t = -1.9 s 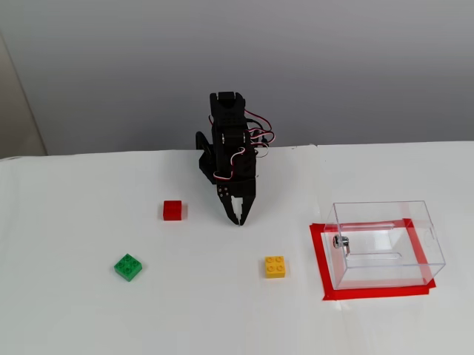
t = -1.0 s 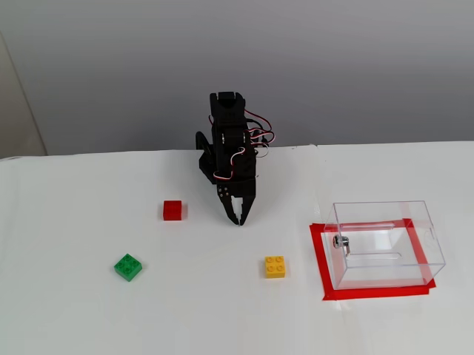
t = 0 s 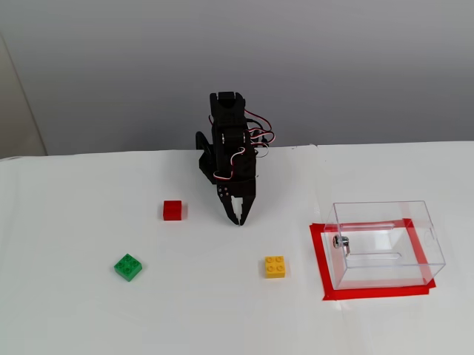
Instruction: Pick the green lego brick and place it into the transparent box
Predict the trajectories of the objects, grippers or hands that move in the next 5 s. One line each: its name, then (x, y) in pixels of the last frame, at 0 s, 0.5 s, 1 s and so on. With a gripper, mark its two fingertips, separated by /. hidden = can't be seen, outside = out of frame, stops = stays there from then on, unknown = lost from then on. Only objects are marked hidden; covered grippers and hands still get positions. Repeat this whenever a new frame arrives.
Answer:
black robot gripper: (237, 224)/(241, 224) (237, 224)/(241, 224) (237, 224)/(241, 224) (236, 225)/(240, 226) (225, 223)/(230, 224) (200, 220)/(205, 222) (171, 231)/(175, 234) (141, 249)/(148, 253) (126, 246)/(146, 256) (116, 245)/(147, 262) (109, 252)/(144, 272)

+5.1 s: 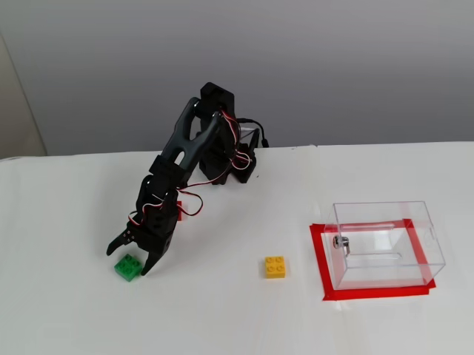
green lego brick: (128, 268) (128, 268) (132, 271) (127, 257) (143, 239) (190, 226) (260, 213) (320, 201) (353, 204) (375, 213) (382, 223)
black robot gripper: (108, 254)/(143, 274) (109, 253)/(142, 274) (123, 263)/(144, 274) (117, 250)/(139, 263) (131, 235)/(156, 246) (176, 228)/(204, 233) (246, 221)/(273, 213) (308, 213)/(328, 195) (342, 216)/(357, 196) (365, 224)/(378, 204) (372, 231)/(386, 211)

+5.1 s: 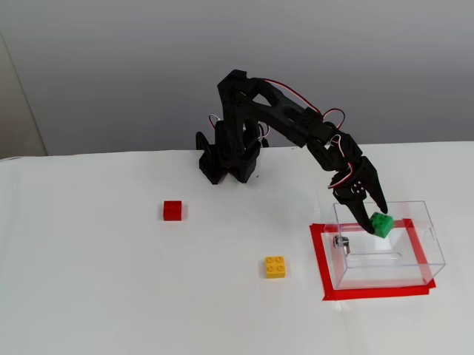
green lego brick: (381, 225) (376, 250) stops
black robot gripper: (372, 232)/(386, 212) (363, 241)/(384, 215) (351, 238)/(370, 221) (325, 223)/(330, 222) (263, 227)/(268, 228) (240, 232)/(245, 233) (243, 237)/(247, 238) (238, 229)/(243, 229) (236, 224)/(241, 224) stops

